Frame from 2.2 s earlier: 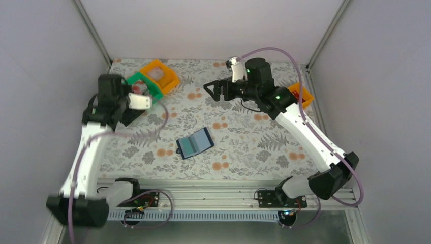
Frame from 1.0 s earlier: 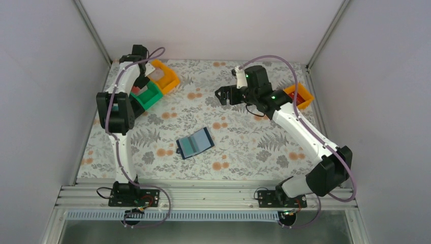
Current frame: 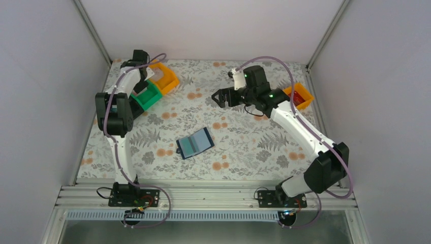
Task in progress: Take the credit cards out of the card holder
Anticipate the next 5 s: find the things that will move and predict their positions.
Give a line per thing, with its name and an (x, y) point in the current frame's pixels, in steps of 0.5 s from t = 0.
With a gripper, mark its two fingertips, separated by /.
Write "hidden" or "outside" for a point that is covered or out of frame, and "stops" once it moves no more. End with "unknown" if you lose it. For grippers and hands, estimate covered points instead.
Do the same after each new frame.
dark blue card holder: (195, 143) (195, 143) (195, 143) (195, 136) (195, 116) (195, 97) (197, 87) stops
teal credit card: (188, 146) (188, 146) (188, 146) (188, 138) (187, 118) (186, 98) (187, 89) (189, 89) (187, 86) stops
robot's left gripper: (130, 81)/(137, 88) (138, 72)/(146, 80) (173, 128)/(178, 136) (175, 140)/(179, 149) (174, 132)/(179, 141) (172, 81)/(177, 97) (191, 86)/(190, 101) (192, 95)/(192, 97) (190, 91)/(190, 92) stops
robot's right gripper: (213, 96)/(230, 92) (210, 101)/(226, 97) (201, 132)/(209, 130) (201, 141)/(205, 140) (198, 138)/(199, 138) (200, 99)/(200, 99) (204, 95)/(204, 94) (208, 99)/(211, 84) (204, 102)/(205, 92) (185, 99)/(188, 91) (204, 83)/(215, 76)

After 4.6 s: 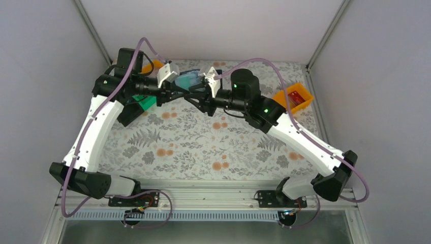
dark blue card holder: (197, 82) (198, 86) (198, 86) (196, 86) (197, 91) (199, 96) (196, 96) (195, 95) (189, 95) (177, 82) (188, 86)
teal credit card: (187, 82) (187, 86) (185, 85) (183, 85) (186, 91) (189, 99) (188, 98) (186, 98) (180, 96) (179, 84) (195, 88)
robot's left gripper: (189, 91)/(189, 92) (187, 92)/(187, 93) (187, 92)/(187, 94) (185, 91)/(186, 92) (184, 93)/(185, 101) (180, 91)/(180, 106) (181, 93)/(182, 102) (181, 90)/(183, 98) (183, 96)/(183, 97) (169, 81)/(170, 82) (180, 88)/(180, 88)
robot's right gripper: (185, 95)/(190, 88) (208, 84)/(224, 73) (195, 90)/(210, 74) (187, 91)/(198, 80) (201, 89)/(202, 89) (202, 95)/(203, 94) (199, 94)/(200, 93) (198, 95)/(198, 94) (196, 96)/(200, 89) (201, 96)/(205, 91) (196, 95)/(207, 84)

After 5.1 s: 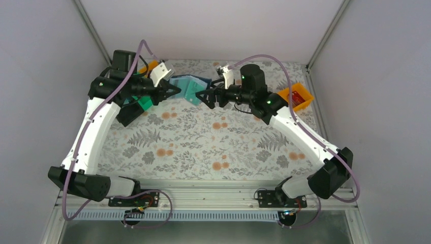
dark blue card holder: (189, 88) (191, 94) (198, 86) (198, 85) (192, 90) (187, 94) (186, 96) (185, 97) stops
teal credit card: (195, 92) (199, 96) (205, 89) (203, 89) (196, 95) (194, 98) (193, 99) (191, 101) stops
robot's left gripper: (180, 88)/(180, 89) (181, 96)/(181, 97) (161, 75)/(167, 86) (176, 84)/(178, 90) (185, 96)/(186, 99) (183, 92)/(183, 97) (186, 96)/(186, 102) (186, 103)/(186, 103) (184, 103)/(184, 103) (182, 101)/(182, 103) (180, 101)/(180, 101)
robot's right gripper: (196, 94)/(209, 84) (199, 100)/(201, 97) (202, 94)/(203, 93) (202, 93)/(203, 93) (195, 101)/(195, 100) (194, 101)/(194, 100) (192, 102)/(193, 101) (191, 106)/(192, 99) (198, 104)/(198, 101) stops

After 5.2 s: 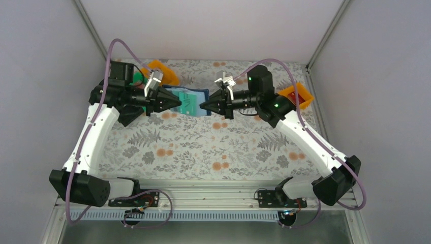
dark blue card holder: (187, 100) (188, 99) (190, 97) (198, 120) (197, 140) stops
teal credit card: (188, 103) (185, 101) (181, 98) (154, 93) (157, 93) (178, 104) (183, 111) (194, 85) (193, 79) stops
robot's left gripper: (181, 101)/(181, 102) (182, 101)/(182, 103) (181, 102)/(181, 102) (145, 91)/(145, 91) (154, 92)/(154, 92) (176, 105)/(176, 105) (179, 109)/(179, 109) (175, 70)/(181, 84) (191, 75)/(194, 93) (187, 79)/(188, 83) (188, 76)/(189, 82)
robot's right gripper: (201, 105)/(201, 104) (200, 106)/(200, 105) (201, 105)/(201, 104) (211, 116)/(212, 116) (208, 133)/(220, 135) (194, 100)/(201, 79) (185, 110)/(185, 109) (196, 83)/(196, 83) (190, 80)/(190, 81) stops

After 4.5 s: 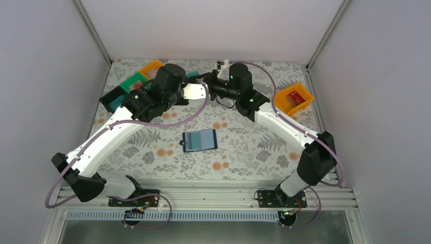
teal credit card: (192, 78) (193, 76) hidden hidden (120, 103) stops
robot's left gripper: (187, 79)/(188, 83) (188, 76)/(189, 82) (188, 79)/(188, 79) (161, 81)/(161, 81) (109, 100)/(109, 100) (114, 96)/(114, 96) (116, 95)/(116, 95) (115, 98)/(115, 98) (113, 100)/(113, 100) (113, 99)/(113, 99) (112, 95)/(120, 104)
robot's right gripper: (189, 79)/(189, 79) (190, 78)/(190, 78) (190, 76)/(191, 80) (203, 62)/(214, 72) (218, 66)/(235, 64) (217, 73)/(234, 68) stops

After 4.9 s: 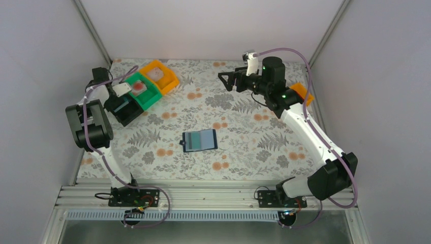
dark blue card holder: (199, 140) (199, 140) (199, 140) (199, 140) (199, 140) (198, 141) (198, 139) (198, 132) (199, 126) (196, 116) (190, 102)
robot's left gripper: (112, 95)/(119, 104) (112, 77)/(124, 87) (157, 88)/(166, 98) (176, 128)/(182, 132) (180, 135)/(188, 135) (180, 135)/(188, 135) (181, 135)/(188, 136) (182, 134)/(189, 135) (177, 127)/(184, 129) (171, 100)/(177, 109) (175, 88)/(176, 102)
robot's right gripper: (219, 74)/(236, 69) (219, 76)/(235, 72) (201, 127)/(219, 125) (205, 140)/(221, 137) (203, 137)/(217, 136) (204, 139)/(218, 137) (198, 142)/(206, 141) (191, 140)/(196, 140) (198, 134)/(198, 134) (192, 97)/(192, 97) (191, 87)/(191, 86)

